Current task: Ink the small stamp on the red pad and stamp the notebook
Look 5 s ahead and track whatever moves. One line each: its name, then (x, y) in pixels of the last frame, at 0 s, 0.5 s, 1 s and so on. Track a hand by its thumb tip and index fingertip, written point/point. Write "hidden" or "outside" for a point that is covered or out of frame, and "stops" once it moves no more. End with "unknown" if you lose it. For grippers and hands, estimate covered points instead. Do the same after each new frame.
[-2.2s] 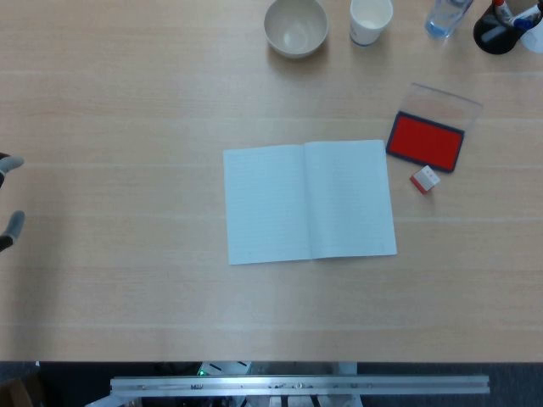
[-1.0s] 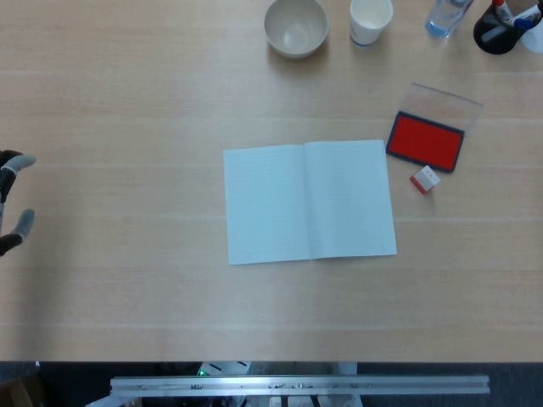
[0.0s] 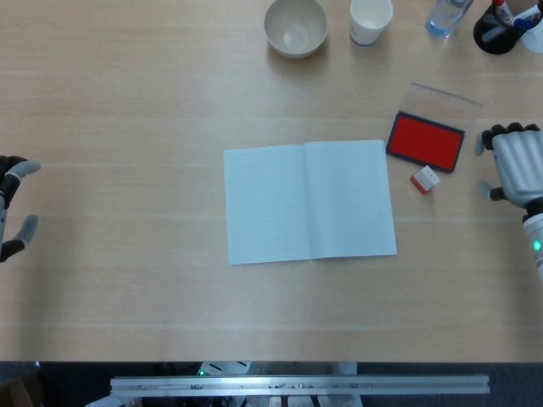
small white and red stamp: (425, 179) (425, 179) (425, 179) (425, 179) (424, 178) (421, 178) (423, 176) (423, 175) (422, 173) (422, 170) (442, 147)
left robot hand: (33, 218)/(38, 166) (31, 218)/(36, 166) (26, 219)/(31, 167) (21, 220)/(25, 168) (17, 221)/(21, 170) (14, 221)/(18, 170) (13, 222)/(15, 170) (11, 222)/(13, 170) stops
right robot hand: (481, 184)/(478, 153) (451, 192)/(447, 165) (441, 190)/(438, 166) (433, 188)/(431, 166) (434, 186)/(434, 164) (430, 186)/(428, 165) (429, 180)/(428, 163) (427, 179)/(426, 166) (426, 178)/(425, 165) (427, 174)/(426, 161) (446, 151)/(445, 137)

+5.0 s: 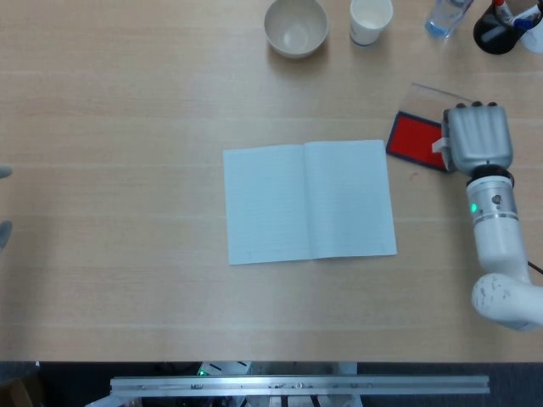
small white and red stamp: (442, 147) (438, 144) (436, 146) (440, 145) (443, 143) (417, 142) (379, 146) (367, 154) stops
right robot hand: (446, 151)/(445, 137) (441, 148)/(440, 135) (439, 149)/(438, 137) (441, 148)/(440, 137) (444, 148)/(443, 136) (422, 147)/(420, 133) (388, 152)/(382, 137) (374, 158)/(369, 144) (367, 159)/(362, 146) stops

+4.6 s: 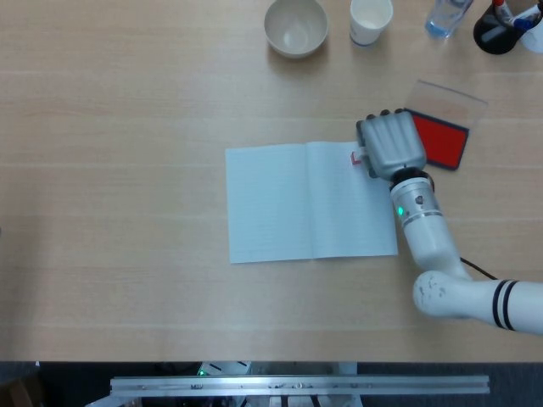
small white and red stamp: (363, 156) (365, 155) (364, 155) (361, 147) (385, 154) (421, 157) (421, 168) (425, 177) (427, 180) stops
right robot hand: (367, 159)/(362, 146) (367, 159)/(363, 146) (367, 159)/(363, 146) (372, 151)/(364, 137) (390, 160)/(387, 145) (424, 164)/(422, 148) (424, 174)/(421, 158) (427, 181)/(424, 167) (428, 184)/(425, 171) stops

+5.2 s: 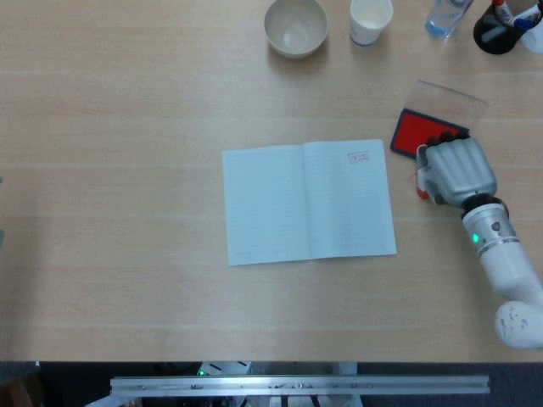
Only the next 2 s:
right robot hand: (429, 185)/(422, 170) (434, 187)/(426, 171) (438, 190)/(430, 170) (453, 186)/(441, 148) (508, 162)/(503, 128)

